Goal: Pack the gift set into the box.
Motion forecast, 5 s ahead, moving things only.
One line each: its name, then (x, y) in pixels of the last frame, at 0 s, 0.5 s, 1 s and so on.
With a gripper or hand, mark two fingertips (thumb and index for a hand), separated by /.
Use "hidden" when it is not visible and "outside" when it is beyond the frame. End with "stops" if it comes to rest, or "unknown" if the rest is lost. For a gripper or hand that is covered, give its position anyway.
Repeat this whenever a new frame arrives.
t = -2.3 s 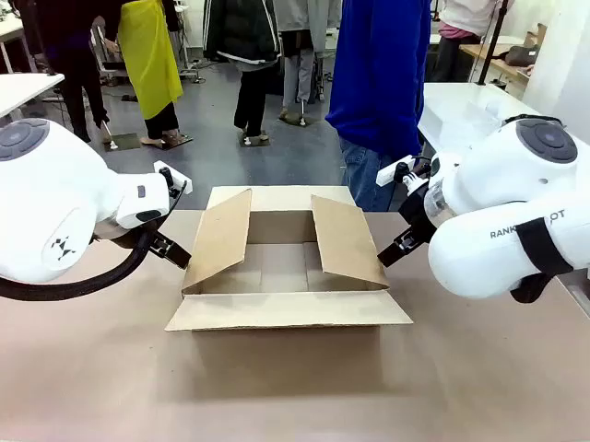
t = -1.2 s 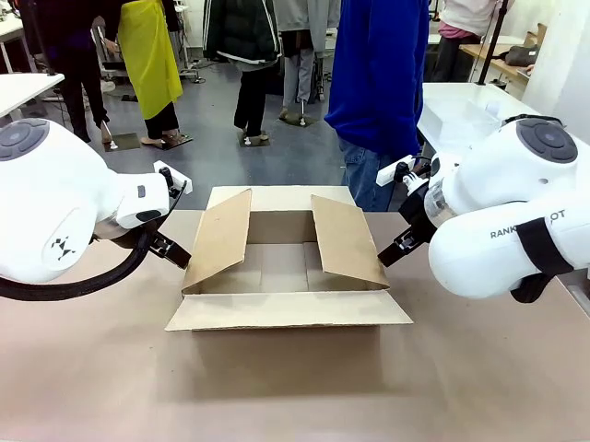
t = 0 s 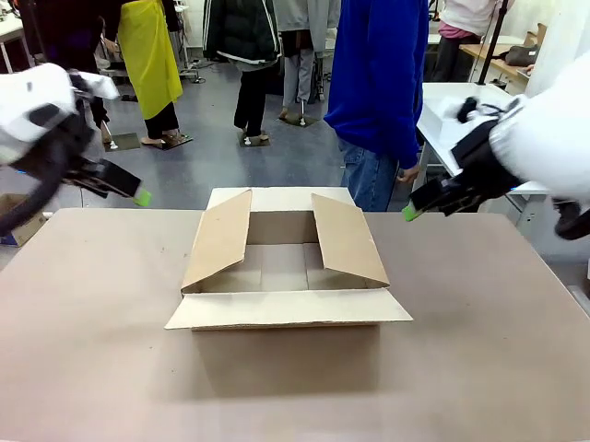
white marker with black cap: hidden (479, 155) (479, 155) (479, 155) (486, 129) (482, 107) hidden hidden hidden hidden hidden
hand on the left: (411, 178)/(399, 180) (414, 174)/(402, 176) (442, 128)/(432, 135) (484, 152)/(498, 155) (486, 127)/(496, 126) (479, 99)/(480, 106) (463, 119)/(467, 123) outside outside outside outside
robot's left gripper: (147, 201)/(110, 190) outside outside outside outside (99, 163)/(107, 205) (86, 156)/(95, 199) (125, 154)/(121, 192) (245, 189)/(205, 206) (226, 171)/(189, 192) (275, 211)/(228, 213)
robot's right gripper: (443, 211)/(407, 215) (560, 151)/(550, 106) outside outside outside (463, 207)/(435, 183) (438, 198)/(405, 192) (399, 205)/(364, 204) (389, 211)/(353, 210) stops

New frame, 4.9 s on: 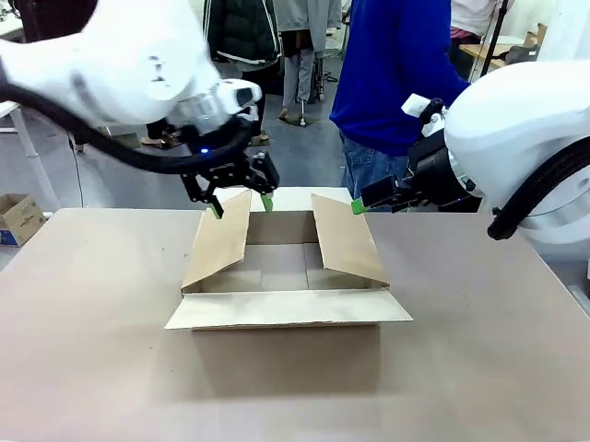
robot's left gripper: (271, 208)/(224, 214) (266, 220)/(219, 213) (257, 234)/(212, 227) (237, 225)/(190, 218) (209, 210)/(160, 208) (182, 208)/(136, 220) (155, 229)/(111, 247) stops
robot's right gripper: (391, 209)/(355, 208) (391, 210)/(355, 209) (391, 210)/(355, 209) (391, 210)/(355, 209) (391, 210)/(355, 209) (391, 210)/(355, 209) (391, 210)/(355, 209) (390, 210)/(353, 209) (377, 200)/(331, 210) (333, 211)/(289, 225) (355, 222)/(316, 244)

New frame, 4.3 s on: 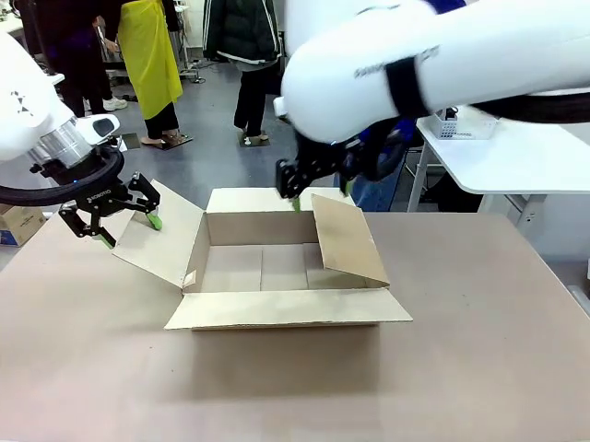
translucent plastic basket: (464, 117) hidden hidden hidden hidden hidden hidden hidden (427, 125) (417, 141) (406, 147)
gray CAMPUS pencil case: (448, 114) hidden hidden hidden hidden hidden hidden hidden (424, 117) (413, 133) (402, 137)
white power strip: (478, 122) hidden hidden hidden hidden hidden hidden hidden hidden hidden (422, 146)
hand on the left: outside outside outside outside outside outside outside (412, 98)/(417, 112) (387, 107)/(398, 119) (372, 124)/(379, 136) (360, 127)/(363, 142)
robot's right gripper: (346, 193)/(301, 207) (342, 223)/(302, 243) (366, 216)/(328, 239) (396, 186)/(354, 207) (455, 198)/(403, 205) (463, 221)/(413, 218) (461, 215)/(410, 214) stops

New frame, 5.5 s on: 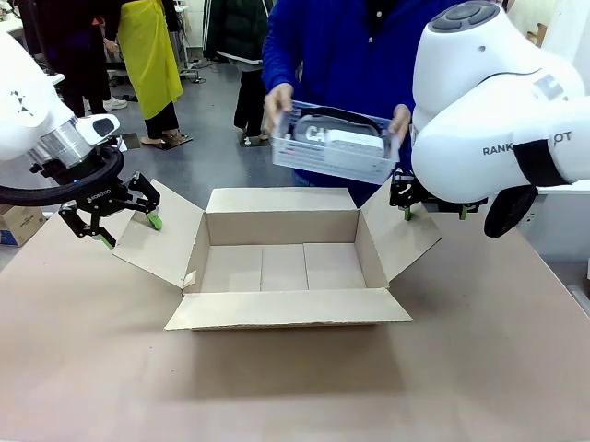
translucent plastic basket: (336, 143) (277, 180) (279, 236) (280, 258) stops
gray CAMPUS pencil case: (337, 132) (281, 166) (281, 226) (282, 250) stops
white marker with black cap: (287, 143) (223, 180) (224, 244) (225, 269) (226, 268) (226, 268) (226, 268) (226, 268) (226, 268) hidden hidden
black pen: hidden (230, 182) (231, 248) (232, 273) (232, 273) (232, 273) (232, 273) (232, 273) (232, 273) hidden hidden
white power strip: (355, 147) (302, 185) (304, 246) (305, 269) stops
hand on the left: (289, 110)/(272, 131) (212, 147)/(202, 159) (227, 210)/(201, 229) (245, 207)/(219, 227) outside outside outside outside (204, 196)/(203, 209) (214, 196)/(220, 218) (209, 207)/(219, 238)
hand on the right: (392, 131)/(399, 147) (346, 161)/(355, 175) (342, 218)/(356, 232) (329, 203)/(344, 227) outside outside (359, 199)/(364, 214) outside (355, 198)/(362, 207) (347, 206)/(357, 214) (340, 213)/(357, 223)
robot's left gripper: (157, 228)/(114, 245) (157, 228)/(114, 245) (157, 228)/(114, 245) (157, 228)/(114, 245) (157, 228)/(114, 245) (75, 175)/(63, 210) outside/(19, 220) outside/(13, 209) outside/(14, 214) stops
robot's right gripper: (461, 215)/(410, 214) (461, 215)/(410, 214) (461, 215)/(410, 214) (461, 215)/(410, 214) (461, 215)/(410, 214) (483, 191)/(438, 166) (561, 227)/(563, 172) (543, 227)/(531, 178) (550, 227)/(538, 178) stops

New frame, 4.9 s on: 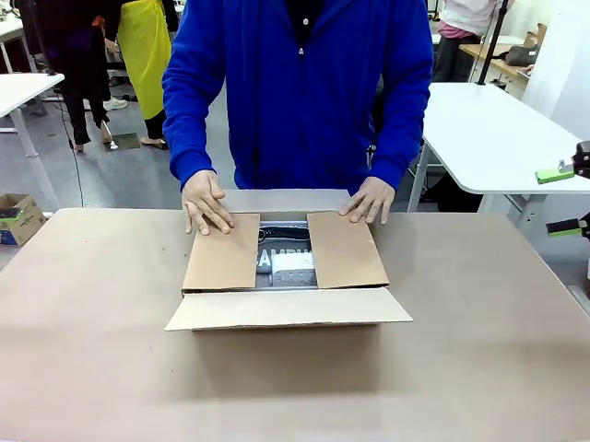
brown cardboard box: (286, 262) (286, 270) (286, 270) (286, 272) (285, 276) (285, 280) stops
hand on the left: (222, 196)/(233, 225) (157, 252)/(164, 290) (202, 257)/(199, 299) (228, 248)/(215, 287) (242, 230)/(218, 261) (255, 212)/(222, 235) (258, 208)/(222, 230) stops
hand on the right: (341, 213)/(352, 220) (336, 213)/(377, 234) (304, 215)/(326, 225) (298, 216)/(314, 225) (310, 216)/(328, 232) (323, 216)/(343, 238) (326, 214)/(346, 238) (326, 212)/(346, 236) (325, 212)/(346, 236) outside (326, 212)/(346, 236)
robot's left gripper: outside/(14, 214) outside/(14, 214) outside/(14, 214) outside/(14, 214) outside/(14, 214) outside/(14, 214) (153, 213)/(163, 245) (152, 211)/(162, 241) (215, 221)/(213, 209) (221, 225)/(217, 204) (236, 249)/(238, 214)
robot's right gripper: (549, 228)/(538, 178) (549, 228)/(538, 178) (549, 228)/(538, 178) (549, 228)/(538, 178) (549, 228)/(538, 178) (546, 229)/(534, 180) (390, 241)/(377, 219) (377, 243)/(366, 233) (330, 199)/(319, 221) (316, 186)/(308, 212) (304, 212)/(304, 242)

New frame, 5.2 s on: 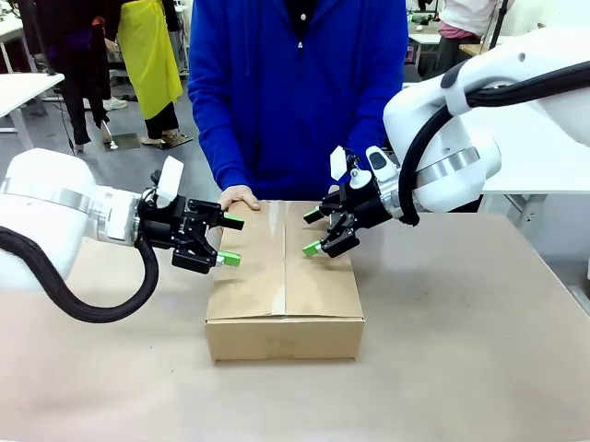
brown tape roll: hidden hidden hidden (411, 94) (411, 94) (411, 94) (416, 90) (427, 82) (395, 82) (337, 104) (301, 130)
hand on the left: (258, 208)/(222, 230) (258, 208)/(222, 230) (258, 208)/(222, 230) (257, 207)/(221, 228) (275, 203)/(253, 220) (311, 202)/(303, 216) outside (390, 151)/(378, 159) (397, 81)/(397, 92) (332, 92)/(334, 104) (284, 131)/(280, 138)
hand on the right: (326, 212)/(346, 236) (326, 212)/(346, 234) (326, 212)/(346, 233) (327, 211)/(346, 229) (330, 207)/(346, 221) outside (402, 100)/(401, 108) (420, 80)/(431, 79) (399, 75)/(399, 86) (339, 98)/(333, 120) (295, 108)/(305, 142)
robot's left gripper: (241, 261)/(244, 225) (252, 263)/(253, 230) (256, 269)/(257, 236) stops
robot's right gripper: (306, 222)/(305, 251) (308, 234)/(308, 260) (312, 240)/(312, 266) stops

